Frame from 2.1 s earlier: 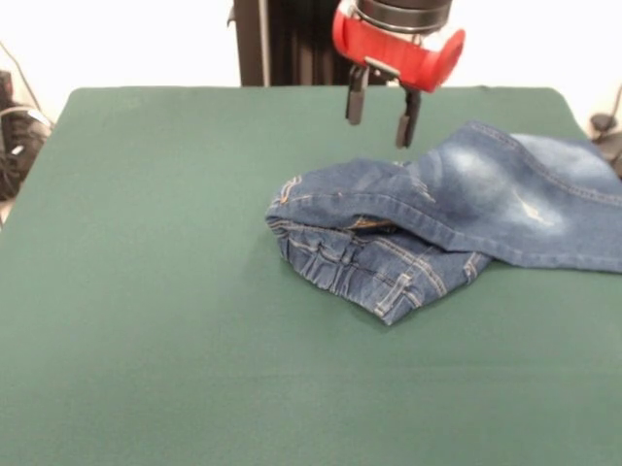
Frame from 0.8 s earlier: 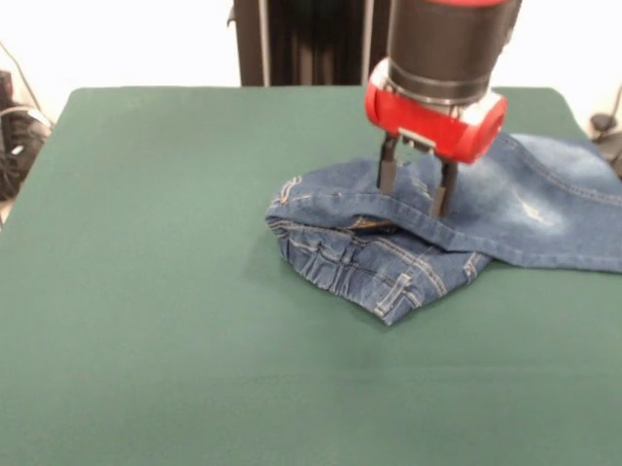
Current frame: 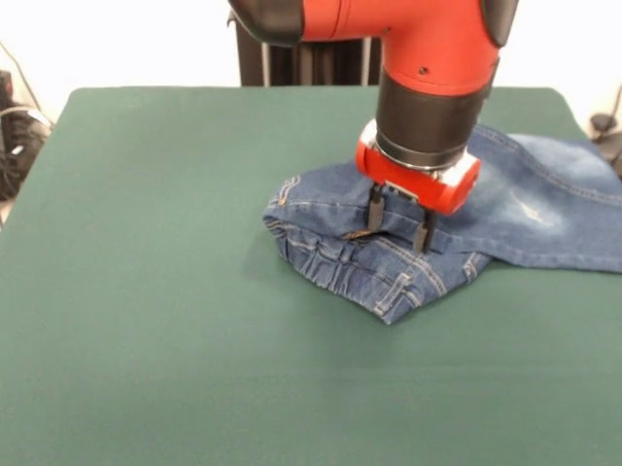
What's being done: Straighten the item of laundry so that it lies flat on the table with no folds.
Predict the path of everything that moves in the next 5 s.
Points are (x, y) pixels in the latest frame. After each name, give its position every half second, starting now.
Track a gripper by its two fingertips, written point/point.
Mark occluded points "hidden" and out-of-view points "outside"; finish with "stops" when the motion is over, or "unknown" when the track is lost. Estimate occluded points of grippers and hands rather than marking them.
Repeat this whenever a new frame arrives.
gripper: (415, 249)/(380, 230) (416, 235)/(380, 215) (432, 199)/(394, 180) (427, 192)/(389, 173) (416, 185)/(383, 164) (412, 177)/(380, 155) (418, 169)/(386, 148) (413, 163)/(381, 141) (407, 170)/(373, 147) (397, 177)/(363, 153) (385, 191)/(351, 168)

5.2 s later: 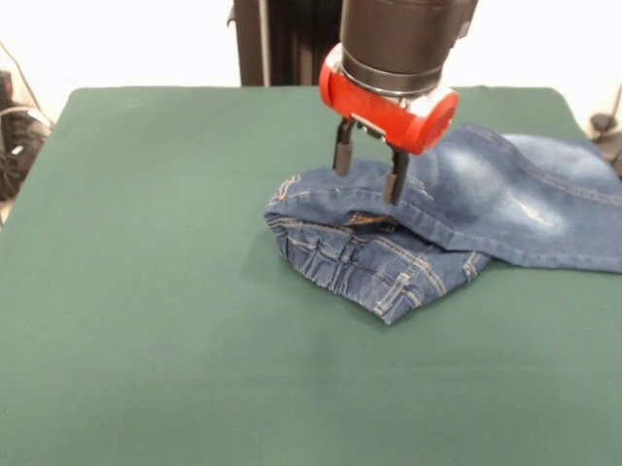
blue denim jeans: (454, 216) (454, 216) (454, 216) (454, 216) (454, 216) (454, 216) (454, 217) (455, 217) (456, 217) (459, 212) (459, 193)
gripper: (383, 199)/(347, 177) (390, 185)/(355, 164) (399, 185)/(366, 167) (398, 191)/(363, 172) (392, 207)/(358, 187) (394, 217)/(360, 197) (397, 232)/(363, 213) (390, 225)/(372, 215) (379, 216)/(379, 216) (386, 192)/(386, 192) (405, 114)/(405, 114)

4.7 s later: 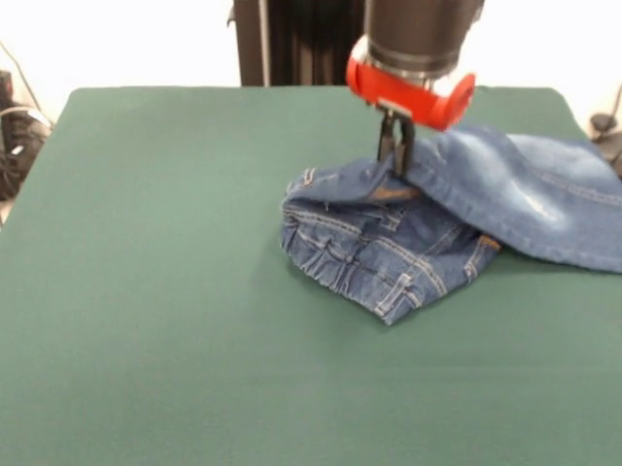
blue denim jeans: (461, 210) (459, 183) (460, 139) (483, 102) (502, 76) (505, 82) (500, 112) (500, 121) (500, 131) (502, 141) (505, 146)
gripper: (393, 165)/(393, 165) (414, 78)/(414, 78) (425, 1)/(425, 1) outside outside outside outside (441, 3)/(441, 3) (440, 29)/(440, 29) (435, 77)/(435, 77) (436, 91)/(436, 91)

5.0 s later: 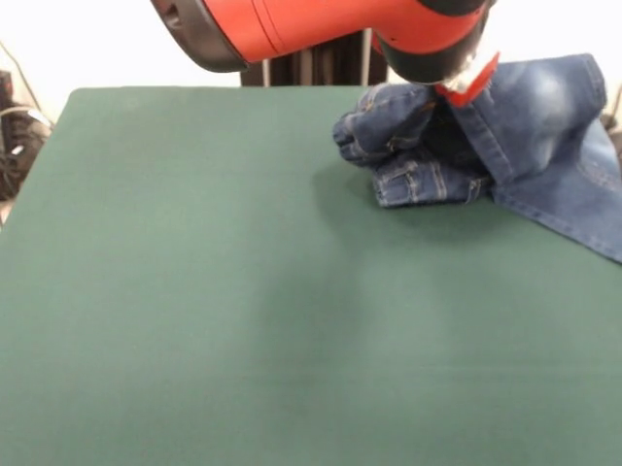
blue denim jeans: (505, 146) (505, 155) (498, 166) (495, 172) (496, 174) (495, 178) stops
gripper: (436, 91)/(436, 91) (443, 100)/(443, 100) (408, 120)/(408, 120) (411, 137)/(411, 137) (420, 150)/(420, 150) (436, 164)/(399, 142) (433, 161)/(396, 140) (433, 95)/(391, 75) outside (440, 27)/(392, 16) (423, 81)/(380, 68)

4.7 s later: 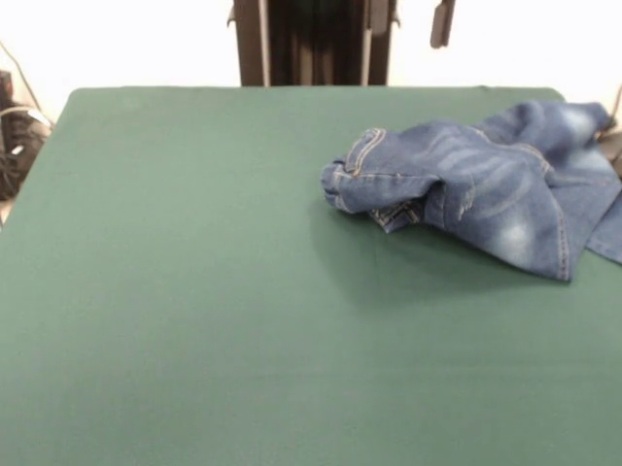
gripper: (431, 50)/(385, 38) (423, 97)/(380, 85) (420, 116)/(379, 103) (392, 153)/(353, 139) (341, 184)/(306, 169) (353, 186)/(318, 171) (410, 174)/(369, 166) (424, 162)/(383, 157) (410, 178)/(370, 174) (411, 183)/(374, 180) (399, 145)/(362, 143)

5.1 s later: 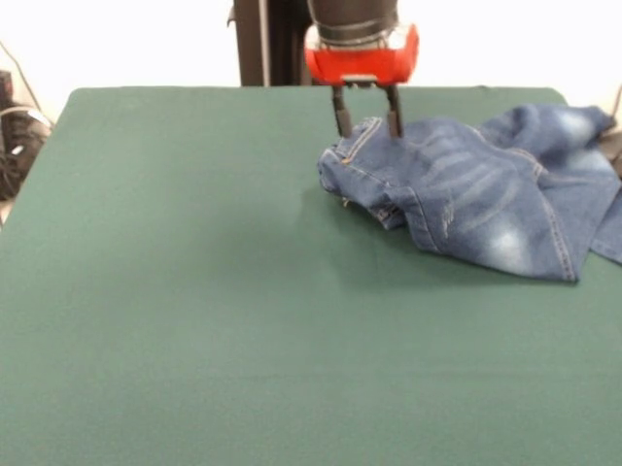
gripper: (395, 141)/(359, 139) (370, 111)/(334, 109) (398, 118)/(360, 118) (415, 134)/(379, 136) (407, 137)/(371, 140) (380, 138)/(345, 139) (384, 138)/(348, 140) (407, 141)/(371, 143) (433, 139)/(398, 142) (423, 140)/(422, 140) (420, 138)/(420, 138)

